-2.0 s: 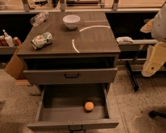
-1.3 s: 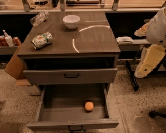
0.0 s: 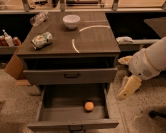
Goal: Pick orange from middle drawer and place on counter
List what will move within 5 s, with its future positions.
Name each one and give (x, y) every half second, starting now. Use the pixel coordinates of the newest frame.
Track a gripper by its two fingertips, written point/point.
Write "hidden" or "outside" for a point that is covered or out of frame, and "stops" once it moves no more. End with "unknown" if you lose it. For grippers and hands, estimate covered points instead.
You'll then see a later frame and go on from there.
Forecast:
robot gripper: (118, 61)/(119, 99) (113, 73)/(111, 110) (110, 79)/(106, 115) (109, 85)/(105, 117) (109, 91)/(104, 120) (106, 95)/(103, 122) (103, 94)/(101, 120) (99, 91)/(97, 117) (95, 90)/(94, 115) (93, 90)/(93, 114) (92, 91)/(92, 114)

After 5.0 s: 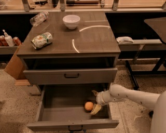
orange: (89, 106) (89, 106) (89, 105) (90, 104) (93, 104) (97, 103) (103, 100) (105, 97) (112, 87) (117, 79) (116, 78)
robot gripper: (92, 91)/(92, 114) (91, 92)/(91, 115) (89, 95)/(89, 112) (89, 98)/(88, 109) (92, 99)/(91, 109) (95, 98)/(95, 109) (101, 94)/(101, 106) (103, 91)/(103, 103) (109, 80)/(111, 95) (113, 72)/(116, 88) (112, 70)/(114, 86)

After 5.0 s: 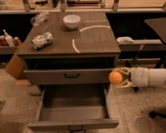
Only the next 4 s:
orange: (116, 78) (114, 65) (112, 52) (109, 44) (104, 39) (98, 36) (93, 34) (89, 32) (86, 32)
robot gripper: (112, 70)/(114, 86) (110, 58)/(112, 73) (109, 45)/(110, 60) (107, 37)/(107, 51) (101, 33)/(101, 46) (96, 30)/(96, 42) (92, 28)/(90, 40) (88, 27)/(86, 38) (86, 27)/(83, 37)

